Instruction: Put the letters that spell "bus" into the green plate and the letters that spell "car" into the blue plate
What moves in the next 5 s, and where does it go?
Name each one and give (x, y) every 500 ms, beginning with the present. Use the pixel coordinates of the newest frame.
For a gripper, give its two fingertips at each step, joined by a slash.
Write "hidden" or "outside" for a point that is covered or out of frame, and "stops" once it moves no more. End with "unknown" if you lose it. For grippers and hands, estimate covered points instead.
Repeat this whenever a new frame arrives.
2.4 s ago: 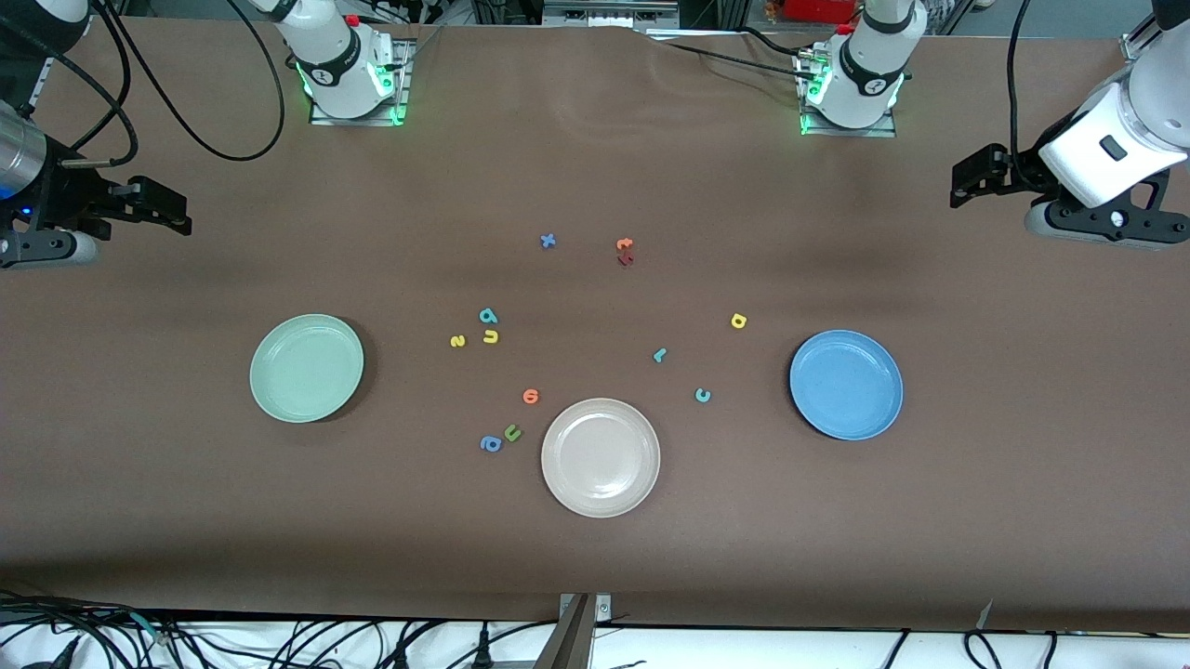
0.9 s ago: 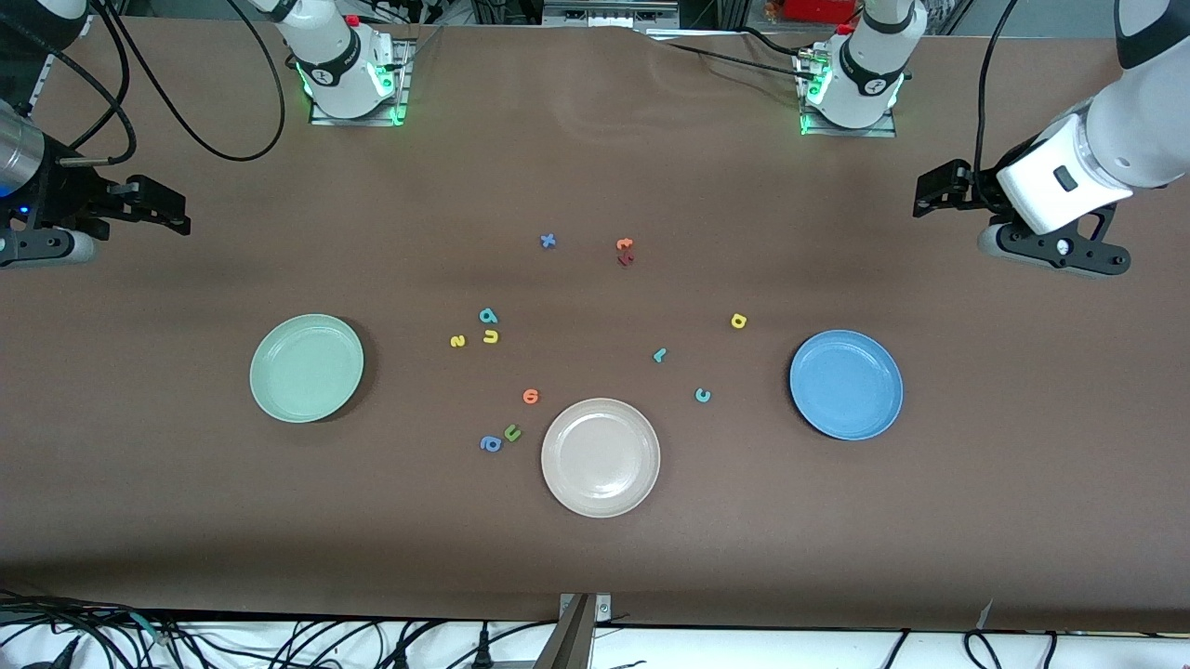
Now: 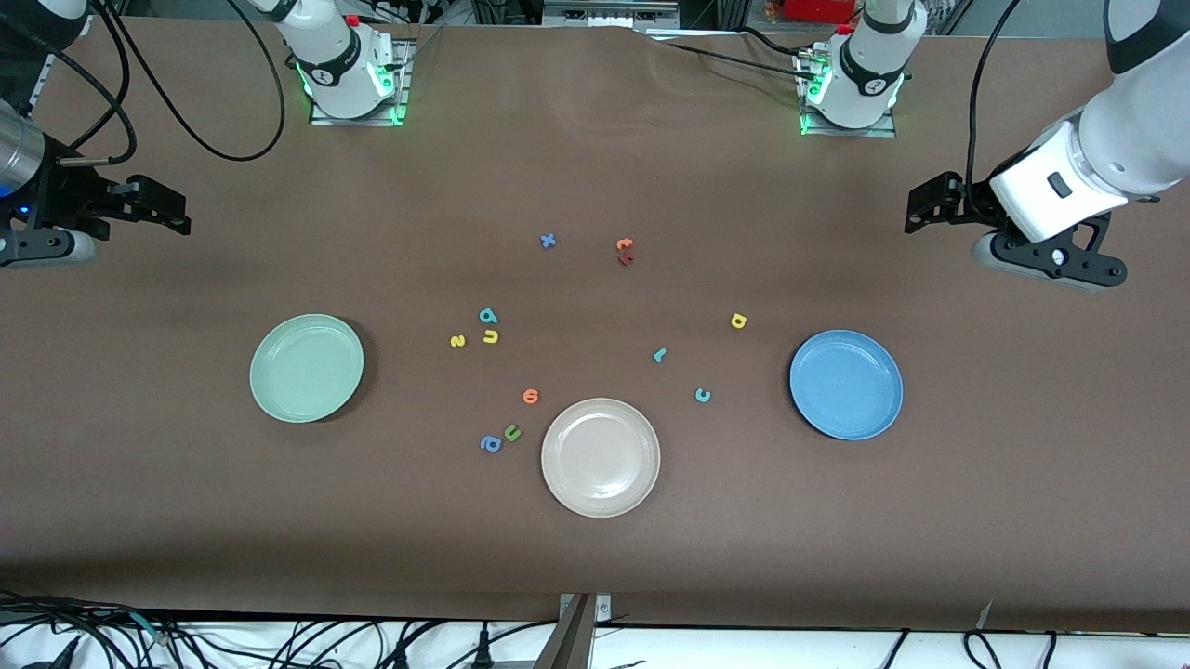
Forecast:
robot's left gripper: (910, 225)/(979, 243) (928, 232)/(1000, 248) (941, 235)/(1014, 249) (942, 236)/(1016, 250) (942, 240)/(1016, 254) (941, 244)/(1015, 258) (939, 250)/(1015, 263) (950, 248)/(1028, 261) (952, 244)/(1030, 256) stops

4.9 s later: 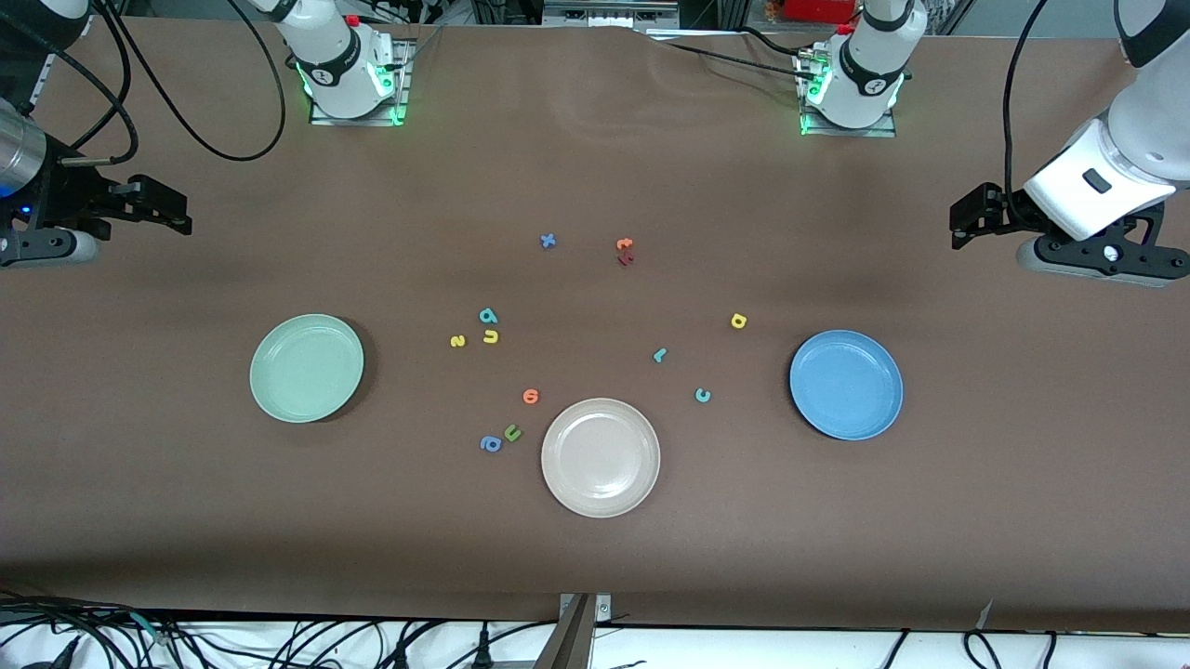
robot's left gripper: (957, 241)/(1034, 252) (953, 241)/(1031, 252) (922, 223)/(994, 238) (806, 266)/(867, 282) (709, 303)/(762, 316) (716, 306)/(763, 320) (715, 309)/(755, 322) (728, 314)/(743, 319) (752, 321)/(765, 326) (822, 349)/(837, 356) (775, 336)/(820, 358)
robot's right gripper: (113, 233)/(187, 228) (113, 233)/(187, 228) (114, 233)/(188, 228) (114, 233)/(188, 228) (122, 239)/(195, 233) (192, 276)/(260, 264) (273, 304)/(337, 293) (362, 312)/(417, 303) (406, 328)/(455, 321) (425, 329)/(472, 322) (435, 335)/(479, 328)

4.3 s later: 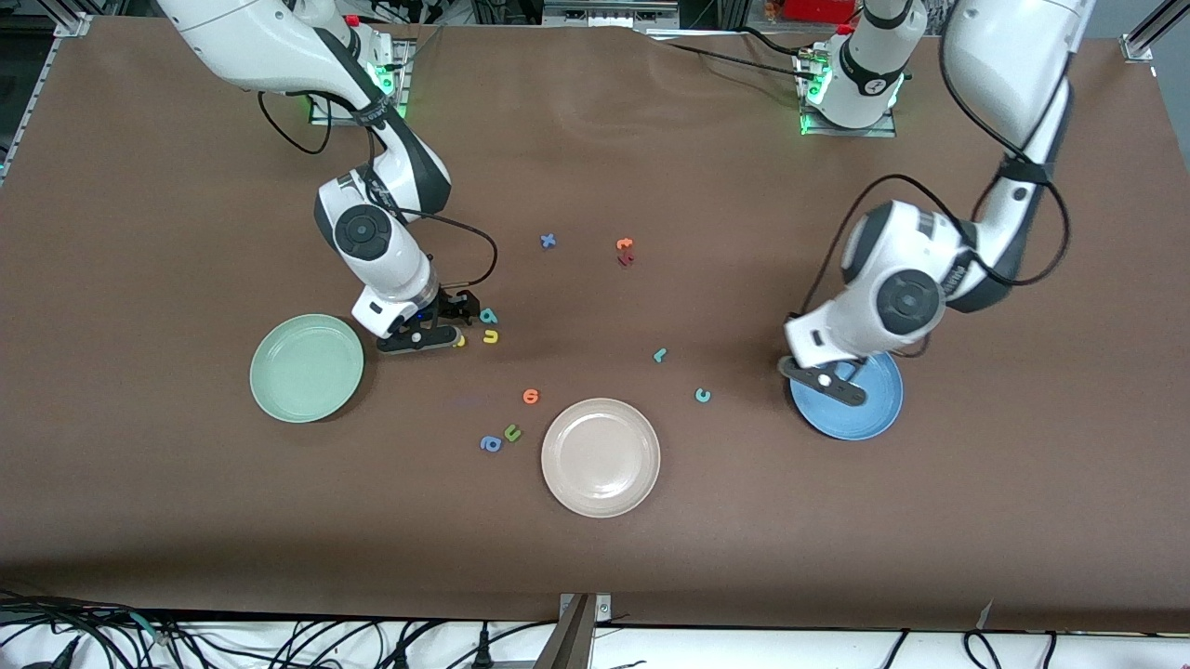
teal letter c: (703, 394) (703, 394) (703, 394) hidden hidden hidden hidden hidden hidden (842, 401) (842, 401)
yellow letter s: (457, 340) hidden hidden hidden hidden hidden hidden hidden hidden hidden (309, 366)
robot's left gripper: (799, 342)/(813, 348) (809, 346)/(839, 361) (730, 332)/(776, 354) (683, 362)/(724, 384) (679, 380)/(716, 400) (693, 390)/(705, 397) (705, 389)/(718, 396) (776, 382)/(790, 389) (806, 382)/(838, 399) (693, 340)/(741, 358) (644, 336)/(688, 354)
robot's right gripper: (419, 329)/(466, 322) (432, 333)/(477, 326) (440, 337)/(478, 331) (436, 340)/(473, 336) (445, 343)/(469, 340) (445, 348)/(459, 347) (356, 359)/(371, 356) (300, 366)/(314, 361) (287, 374)/(322, 362) (340, 354)/(390, 347) (437, 345)/(483, 347)

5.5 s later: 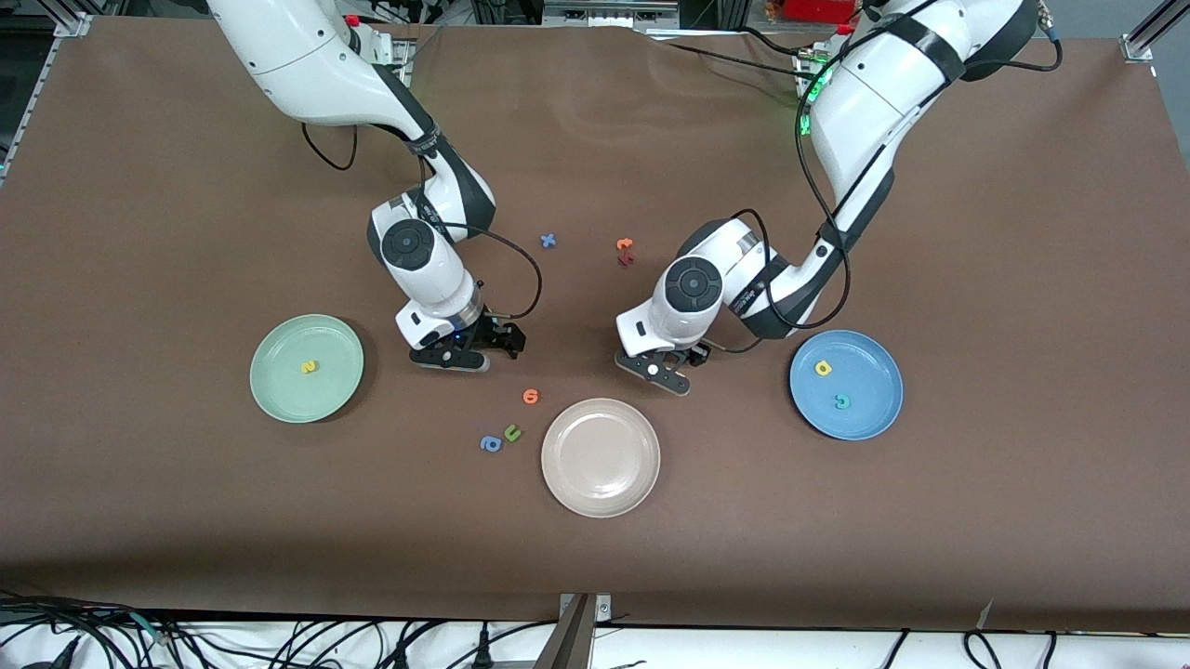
yellow letter u: hidden hidden hidden (491, 336) (491, 336) (485, 338) hidden hidden hidden (324, 366) hidden
robot's left gripper: (646, 341)/(678, 357) (657, 349)/(667, 354) (670, 357)/(675, 359) (752, 369)/(757, 372) (832, 378)/(839, 383) (806, 347)/(845, 374) (866, 282)/(928, 310) (942, 246)/(1023, 267) (939, 258)/(1013, 271) (945, 253)/(1020, 264) (956, 236)/(1030, 245)
robot's right gripper: (469, 350)/(513, 354) (469, 350)/(512, 354) (467, 330)/(510, 334) (467, 328)/(508, 333) (468, 331)/(505, 334) (476, 336)/(495, 337) (448, 348)/(462, 349) (348, 354)/(363, 351) (304, 363)/(319, 359) (302, 368)/(327, 361) (362, 345)/(412, 341)

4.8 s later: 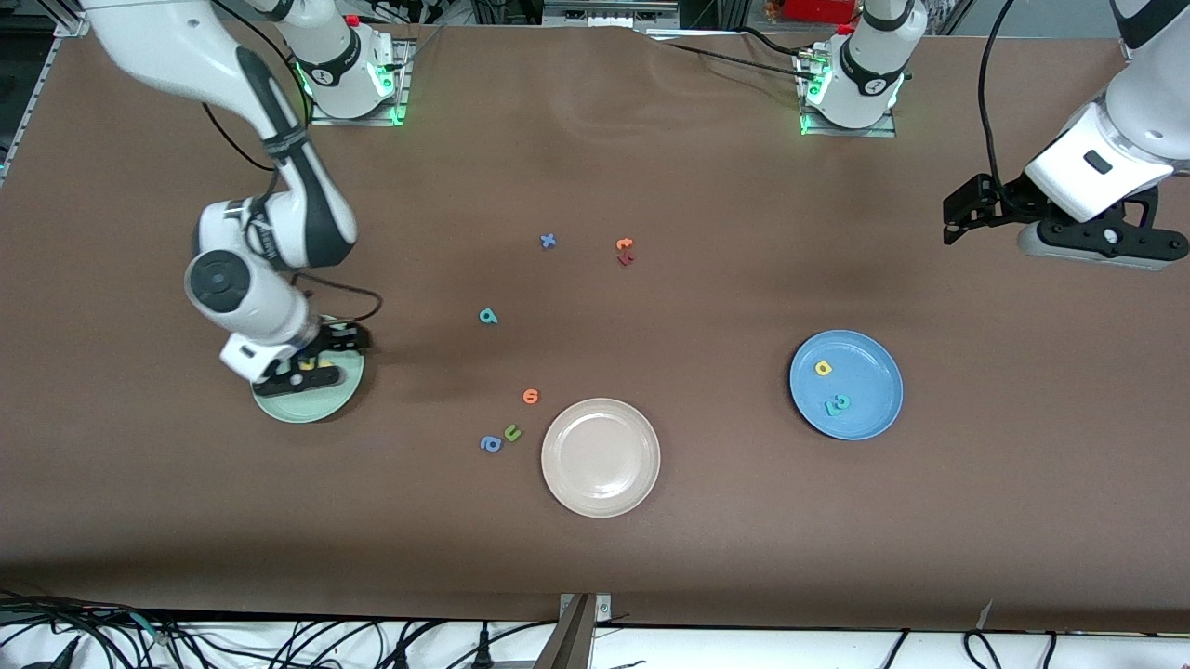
teal letter b: (487, 316) (487, 316) hidden (487, 316) (487, 316) (486, 319) (474, 327) (393, 352) hidden (292, 362) (292, 362)
robot's right gripper: (309, 359)/(357, 351) (428, 319)/(477, 321) (457, 319)/(502, 301) (469, 329)/(507, 302) (476, 326)/(501, 309) (479, 326)/(490, 318) (472, 331)/(484, 324) (386, 360)/(399, 352) (301, 368)/(314, 360) (273, 369)/(304, 352) (269, 359)/(316, 336)

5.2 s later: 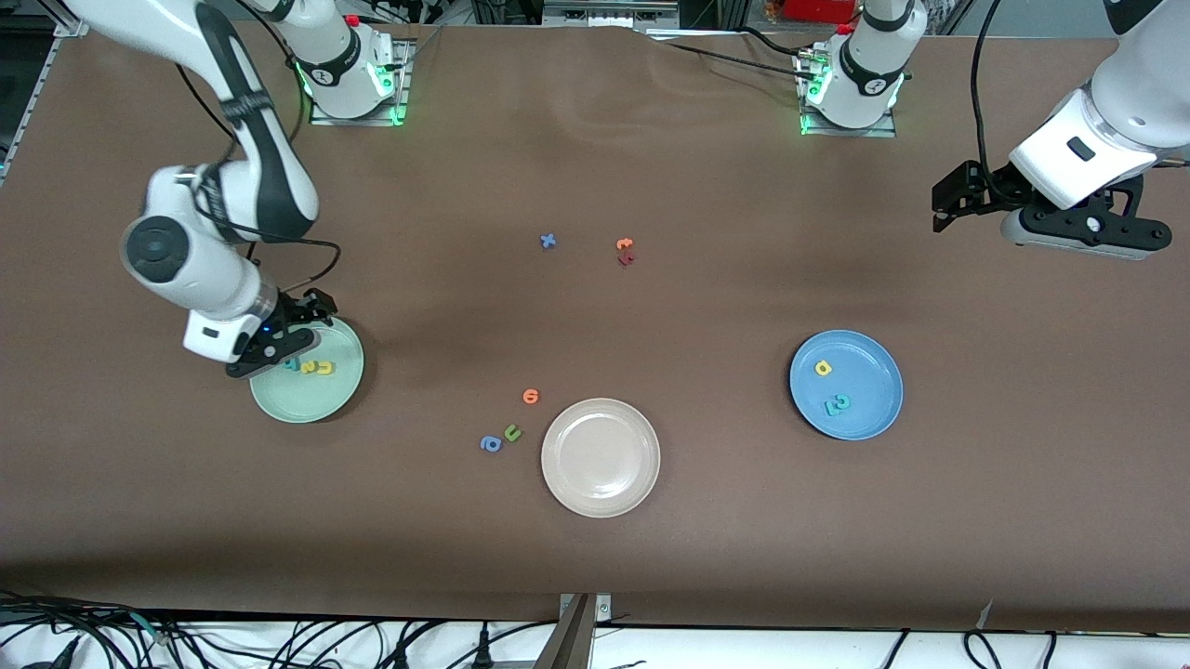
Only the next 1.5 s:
robot's right gripper: (276, 343)/(326, 321) (196, 288)/(257, 270) (163, 242)/(234, 234) (147, 241)/(219, 235)

